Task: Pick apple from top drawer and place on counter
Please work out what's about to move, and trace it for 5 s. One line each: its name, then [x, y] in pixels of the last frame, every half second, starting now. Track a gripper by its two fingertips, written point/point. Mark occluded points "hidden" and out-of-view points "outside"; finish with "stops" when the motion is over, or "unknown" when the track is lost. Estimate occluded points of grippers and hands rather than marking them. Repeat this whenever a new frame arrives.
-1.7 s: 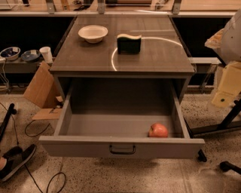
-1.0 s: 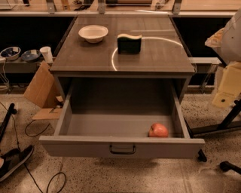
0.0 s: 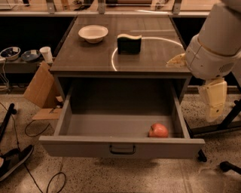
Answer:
robot gripper: [167, 64]/[210, 121] [154, 85]/[210, 123] [146, 99]/[207, 126] [142, 107]/[205, 128] [141, 110]/[204, 126] [140, 113]/[202, 122] [139, 116]/[196, 119] [136, 119]/[189, 120] [132, 124]/[183, 124] [128, 129]/[176, 129] [128, 129]/[174, 130]

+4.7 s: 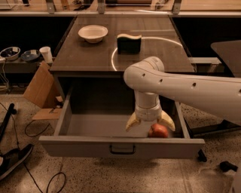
red apple: [159, 132] [159, 132] [159, 132] [158, 131] [157, 131] [156, 131] [149, 123] [140, 110] [132, 97] [125, 83] [123, 72]
robot gripper: [127, 130]/[174, 130] [128, 129]/[174, 130] [130, 127]/[175, 129] [133, 126]/[174, 129] [139, 127]/[171, 129] [144, 129]/[168, 129] [139, 120]/[161, 121] [128, 106]/[152, 108] [121, 92]/[145, 96] [115, 76]/[138, 84] [114, 65]/[135, 74]

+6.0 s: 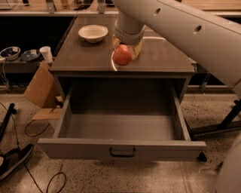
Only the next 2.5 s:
robot gripper: [114, 47]/[134, 58] [113, 46]/[132, 57] [113, 47]/[131, 57] [113, 48]/[131, 58] [111, 46]/[129, 57] [105, 38]/[139, 61]

